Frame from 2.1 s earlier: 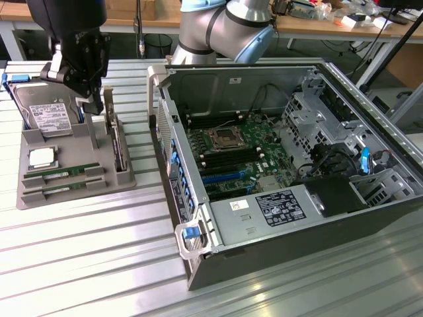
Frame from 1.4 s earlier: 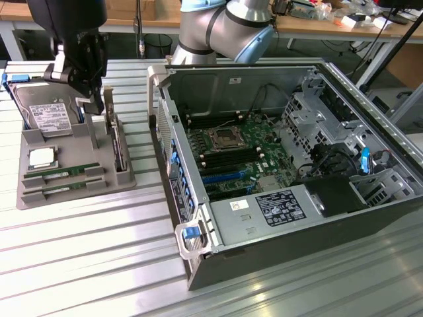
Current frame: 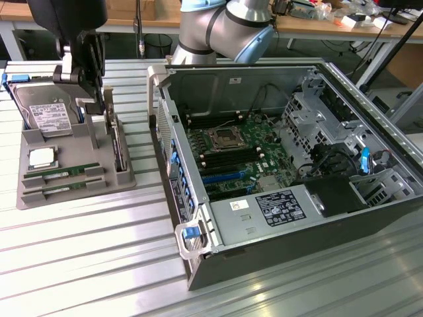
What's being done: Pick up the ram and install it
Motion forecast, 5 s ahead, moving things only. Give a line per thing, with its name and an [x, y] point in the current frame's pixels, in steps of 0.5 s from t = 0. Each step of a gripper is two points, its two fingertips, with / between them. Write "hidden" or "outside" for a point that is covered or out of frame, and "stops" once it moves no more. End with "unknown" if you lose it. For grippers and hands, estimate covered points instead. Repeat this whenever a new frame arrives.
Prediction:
gripper: [97, 112]/[97, 112] [98, 112]/[98, 112] [98, 112]/[98, 112] [98, 106]/[98, 106] [91, 107]/[91, 107] [91, 104]/[90, 110] [92, 101]/[90, 113] [92, 103]/[91, 115] [93, 105]/[91, 117] [93, 108]/[91, 120] [94, 109]/[92, 121]

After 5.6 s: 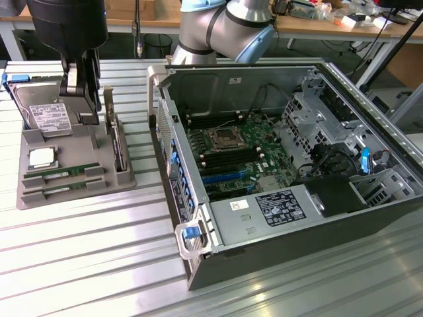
gripper: [94, 111]/[92, 123] [94, 112]/[93, 124] [95, 114]/[93, 126] [95, 116]/[93, 128] [96, 118]/[94, 130] [96, 121]/[94, 133] [96, 122]/[95, 134] [97, 124]/[95, 136] [97, 126]/[96, 138] [98, 128]/[96, 139] [98, 129]/[96, 141]

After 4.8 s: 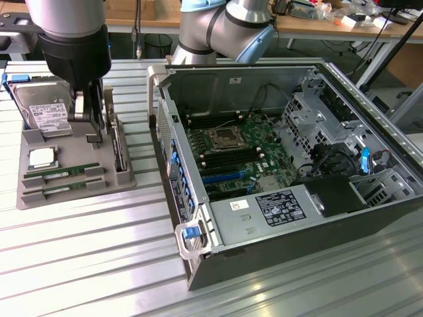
gripper: [98, 128]/[96, 140] [98, 130]/[97, 142] [99, 132]/[97, 144] [99, 134]/[97, 145] [99, 136]/[98, 148] [100, 137]/[98, 149] [100, 140]/[99, 151] [101, 141]/[99, 153] [101, 143]/[100, 154] stops

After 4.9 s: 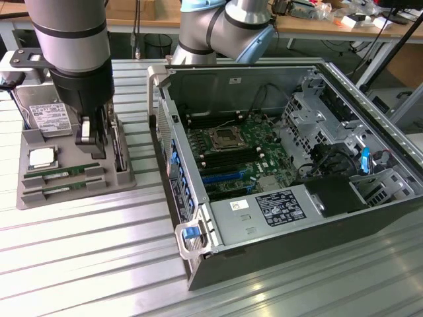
gripper: [101, 145]/[100, 157] [102, 146]/[100, 158] [102, 148]/[101, 159] [102, 149]/[101, 161] [102, 151]/[101, 162] [103, 152]/[102, 163] [103, 153]/[102, 164] [103, 154]/[102, 166] [104, 156]/[102, 167] stops

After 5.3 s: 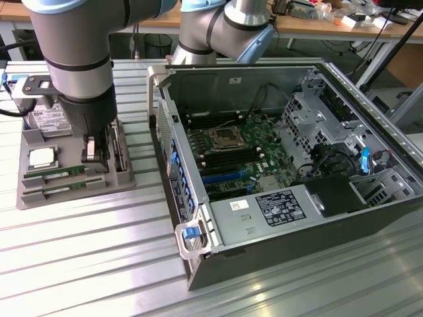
gripper: [104, 159]/[103, 170] [104, 160]/[104, 172] [105, 161]/[104, 172] [105, 162]/[104, 173] [105, 163]/[104, 174] [102, 164]/[101, 176] [93, 167]/[92, 178] [86, 170]/[84, 181] [77, 172]/[76, 184] [70, 176]/[69, 188] [70, 179]/[68, 191]

